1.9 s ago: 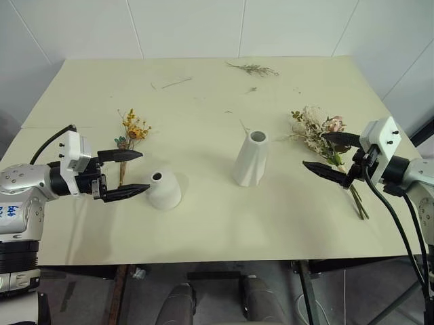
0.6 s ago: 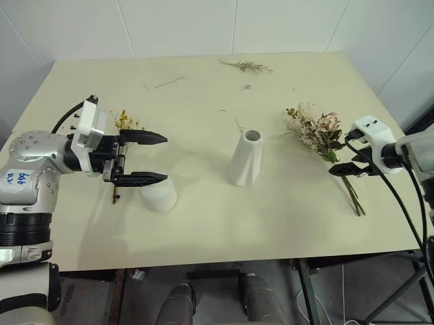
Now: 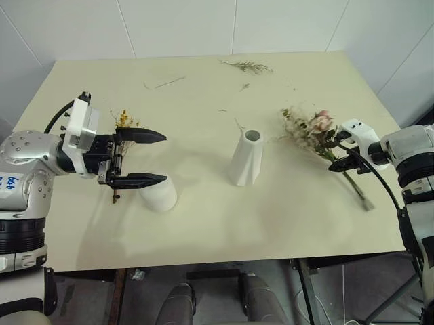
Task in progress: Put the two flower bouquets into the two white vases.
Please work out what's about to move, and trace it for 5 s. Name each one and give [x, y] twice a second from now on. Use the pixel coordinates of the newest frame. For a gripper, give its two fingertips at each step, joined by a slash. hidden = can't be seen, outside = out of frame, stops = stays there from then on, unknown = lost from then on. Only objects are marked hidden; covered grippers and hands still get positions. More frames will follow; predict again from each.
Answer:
pink rose bouquet: [319, 142] [334, 39] [296, 10] [289, 12] [282, 13] [276, 18] [278, 28] [245, 34] [243, 38] stops
left gripper: [167, 138]/[167, 177] [167, 136]/[169, 174] [167, 131]/[171, 166] [169, 130]/[173, 165] [170, 130]/[175, 164] [170, 129]/[176, 163] [169, 127]/[175, 162] stops
right gripper: [334, 161]/[328, 169] [327, 88]/[322, 91] [275, 41]/[270, 46] [268, 45]/[263, 50] [261, 49]/[255, 54] [254, 56]/[249, 62] [258, 72]/[252, 78] [269, 69]/[249, 83] [269, 74]/[250, 86] [266, 82]/[253, 87] [247, 85]/[239, 89]

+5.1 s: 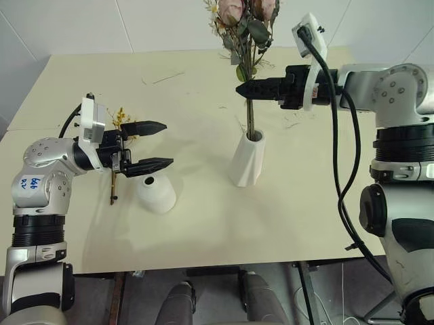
pink rose bouquet: [246, 38] [247, 35] [260, 33] [272, 32] [282, 38] [281, 43] [268, 55] [263, 73] [262, 77] stops
left gripper: [167, 127]/[174, 160] [167, 129]/[174, 162] [166, 126]/[173, 160] [168, 121]/[175, 156] [169, 119]/[175, 153] [170, 120]/[176, 153] [170, 119]/[176, 152] [163, 118]/[171, 151] [108, 119]/[131, 137] [108, 165]/[113, 163] [134, 171]/[138, 170]
right gripper: [243, 86]/[235, 89] [241, 86]/[237, 89] [243, 85]/[239, 89] [246, 80]/[242, 85] [250, 81]/[245, 87] [255, 83]/[246, 93] [262, 88]/[240, 110] [276, 123]/[256, 148] [294, 148]/[285, 183] [291, 125]/[285, 169] [278, 133]/[276, 177]

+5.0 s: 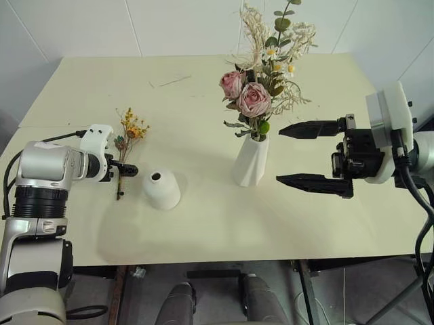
yellow dried flower bouquet: [128, 145] [128, 145] [127, 144] [121, 117] [103, 24] [119, 45] [134, 65] [140, 75] [142, 81] [144, 86] [161, 100]
left gripper: [134, 171]/[138, 170] [131, 174]/[135, 172] [120, 173]/[123, 172] [112, 150]/[115, 150] [118, 82]/[120, 86] [133, 105]/[135, 108] [149, 127]/[151, 130] [154, 138]/[156, 141] [154, 143]/[156, 146] [153, 148]/[156, 151] [150, 152]/[158, 162]
right gripper: [278, 133]/[276, 177] [272, 136]/[269, 182] [272, 135]/[269, 182] [275, 134]/[271, 180] [278, 131]/[272, 177] [276, 128]/[269, 172] [273, 124]/[266, 168] [271, 122]/[263, 165] [271, 121]/[263, 162] [271, 119]/[263, 160] [269, 117]/[260, 157]

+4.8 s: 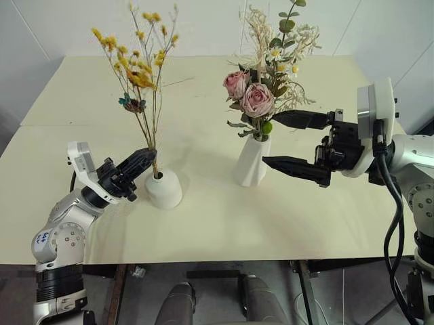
yellow dried flower bouquet: [142, 88] [190, 118] [192, 121] [192, 121] [192, 121] [193, 121] [184, 108] [196, 132] [197, 127] stops
left gripper: [154, 149]/[157, 152] [145, 156]/[161, 176] [135, 157]/[147, 181] [157, 146]/[167, 172] [170, 144]/[177, 166] [179, 152]/[177, 168] [177, 152]/[170, 167] [165, 165]/[158, 180] [157, 154]/[155, 175] [172, 150]/[178, 179] [178, 140]/[188, 171]
right gripper: [271, 117]/[262, 158] [268, 116]/[258, 156] [264, 116]/[254, 156] [264, 117]/[254, 156] [264, 118]/[254, 156] [264, 118]/[253, 157] stops

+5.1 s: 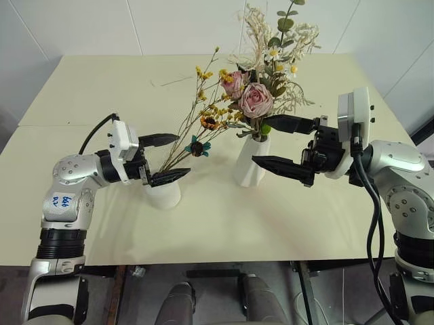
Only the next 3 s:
yellow dried flower bouquet: [197, 127] [176, 114] [175, 112] [174, 112] [171, 119] [157, 138] [153, 141]
left gripper: [180, 137]/[191, 169] [156, 120]/[175, 151] [160, 137]/[173, 163] [173, 147]/[172, 164] [174, 151]/[166, 167] [158, 153]/[154, 175] [144, 149]/[151, 172]

